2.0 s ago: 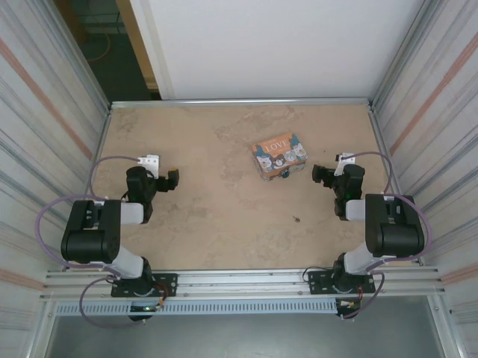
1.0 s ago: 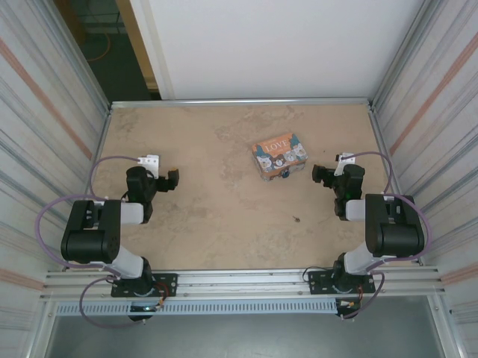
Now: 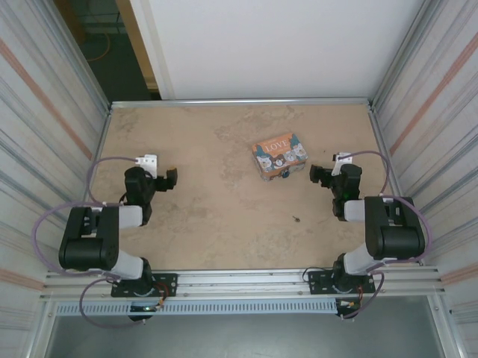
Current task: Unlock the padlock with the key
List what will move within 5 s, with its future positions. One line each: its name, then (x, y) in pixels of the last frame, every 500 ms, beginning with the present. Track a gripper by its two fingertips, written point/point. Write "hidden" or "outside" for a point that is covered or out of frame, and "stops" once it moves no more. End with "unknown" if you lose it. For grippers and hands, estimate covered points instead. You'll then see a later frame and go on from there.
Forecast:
orange LOVE tin box: (279, 157) (279, 157) (279, 157) (279, 157) (279, 157) (278, 157) (268, 165) (249, 177) (245, 180) stops
small blue padlock: (285, 174) (285, 174) (285, 174) (285, 174) (285, 174) (282, 175) (267, 183) (244, 195) (238, 198) stops
robot's left gripper: (147, 166)/(172, 168) (138, 158)/(164, 155) (181, 167)/(199, 159) (231, 170)/(247, 162) (256, 169)/(271, 161) (260, 167)/(275, 159) (241, 170)/(257, 161) (226, 174)/(242, 165) (218, 173)/(233, 163) (202, 169)/(220, 163) (180, 186)/(199, 182)
robot's right gripper: (317, 165)/(341, 167) (320, 160)/(345, 163) (314, 154)/(332, 163) (304, 148)/(319, 158) (294, 146)/(308, 154) (289, 148)/(303, 155) (269, 169)/(286, 171) (250, 192)/(269, 190) (249, 196)/(270, 194) (277, 197)/(302, 199) (297, 214)/(312, 217)

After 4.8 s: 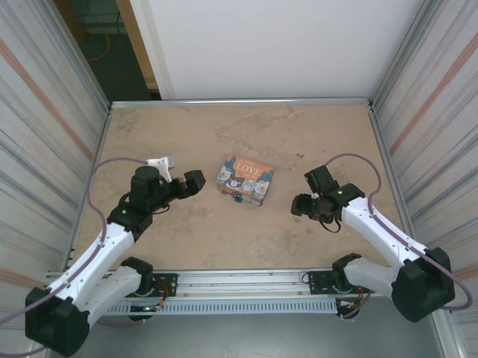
robot's left gripper: (184, 179)/(204, 175) (178, 191)/(198, 186) (177, 191)/(198, 187) (178, 192)/(198, 187) (178, 192)/(199, 188) (178, 190)/(198, 186) (187, 189)/(202, 177) (209, 186)/(212, 165) (226, 189)/(224, 168) (234, 183)/(231, 165) (231, 175)/(229, 166)
robot's right gripper: (296, 210)/(315, 214) (293, 214)/(304, 216) (292, 216)/(300, 217) (294, 217)/(299, 218) (295, 219)/(299, 219) (297, 220)/(297, 220) (286, 203)/(286, 203) (267, 178)/(267, 178) (242, 168)/(243, 168) (226, 172)/(226, 172) (225, 174)/(225, 174)

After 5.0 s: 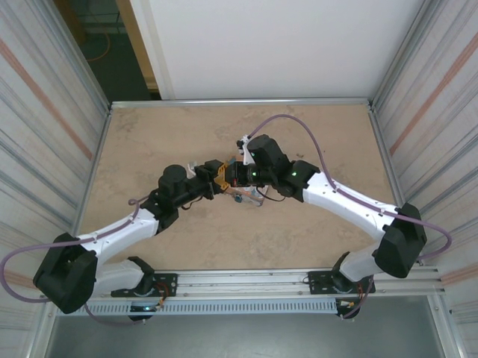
small metal key: hidden hidden hidden (212, 169) (216, 172) (217, 172) (217, 172) (217, 172) (219, 176) (225, 183) (230, 190)
robot's left gripper: (231, 176)/(230, 166) (230, 176)/(229, 173) (225, 173)/(224, 172) (211, 156)/(211, 156) (218, 158)/(218, 158) (218, 158)/(218, 158) (218, 158)/(218, 158) (218, 158)/(218, 158) (215, 159)/(218, 158) (196, 172)/(210, 173) (214, 190)/(224, 194)
robot's right gripper: (224, 174)/(224, 174) (225, 171)/(225, 171) (227, 173)/(230, 173) (238, 172)/(249, 173) (221, 176)/(229, 175) (216, 177)/(222, 176) (216, 173)/(220, 173) (218, 175)/(220, 175) (222, 177)/(222, 177) (250, 187)/(250, 187) (255, 195)/(255, 195)

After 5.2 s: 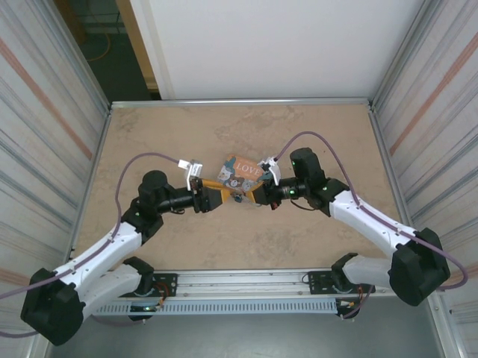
robot's left gripper: (223, 187)/(229, 194) (232, 189)/(236, 195) (235, 191)/(235, 191) (235, 191)/(235, 191) (234, 190)/(234, 190) stops
robot's right gripper: (247, 194)/(247, 194) (238, 196)/(238, 196) (237, 195)/(237, 195) (237, 194)/(239, 190) (233, 198)/(235, 195) (234, 197)/(234, 195) (234, 198)/(236, 195) (234, 198)/(236, 195) (233, 196)/(234, 193) stops

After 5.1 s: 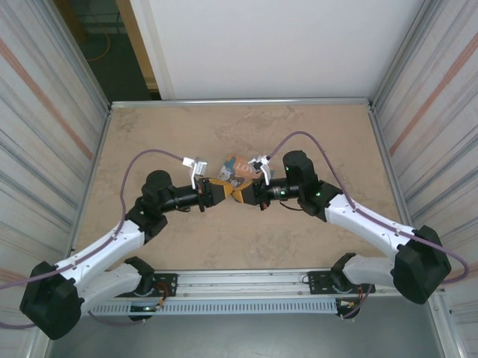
small metal key: (233, 192) (244, 193) (253, 195) (255, 194) (255, 194) (254, 195) (253, 195) (257, 199) (260, 209) (258, 213) (254, 211)
robot's left gripper: (231, 186)/(233, 188) (216, 190)/(228, 196) (220, 208)/(233, 214) (230, 199)/(242, 205) (234, 196)/(244, 200) (239, 195)/(246, 197) (241, 194)/(245, 195) (244, 196)/(247, 196) (245, 200)/(248, 199) stops
robot's right gripper: (235, 193)/(235, 193) (250, 190)/(250, 190) (256, 191)/(256, 191) (258, 190)/(258, 190) (257, 190)/(257, 190) (257, 190)/(257, 190) (256, 190)/(256, 190) (260, 193)/(260, 193) (263, 218)/(263, 218) (260, 216)/(260, 216) (256, 212)/(256, 212)

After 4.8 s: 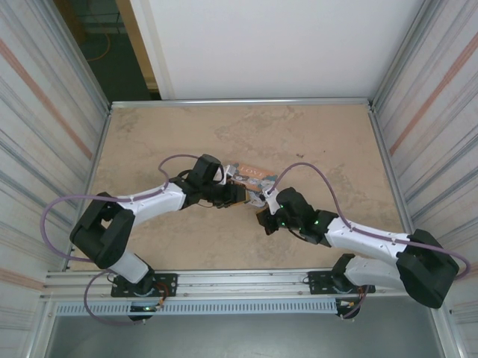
small metal key: (255, 211) (254, 209) (253, 208) (252, 206) (251, 206) (251, 204) (250, 201) (247, 195) (247, 193) (249, 200) (250, 203)
robot's left gripper: (244, 201)/(248, 199) (244, 201)/(248, 199) (245, 201)/(249, 200) (245, 201)/(248, 200) (245, 201)/(248, 200) (245, 201)/(249, 199) (245, 200)/(248, 198) (243, 194)/(247, 192) (243, 192)/(246, 190) (247, 202)/(251, 200) (246, 207)/(252, 204)
robot's right gripper: (257, 213)/(257, 213) (256, 212)/(256, 212) (255, 210)/(255, 210) (255, 208)/(255, 208) (253, 208)/(253, 208) (253, 206)/(253, 206) (251, 204)/(251, 204) (247, 196)/(247, 196) (247, 194)/(247, 194) (252, 205)/(252, 205) (252, 206)/(252, 206)

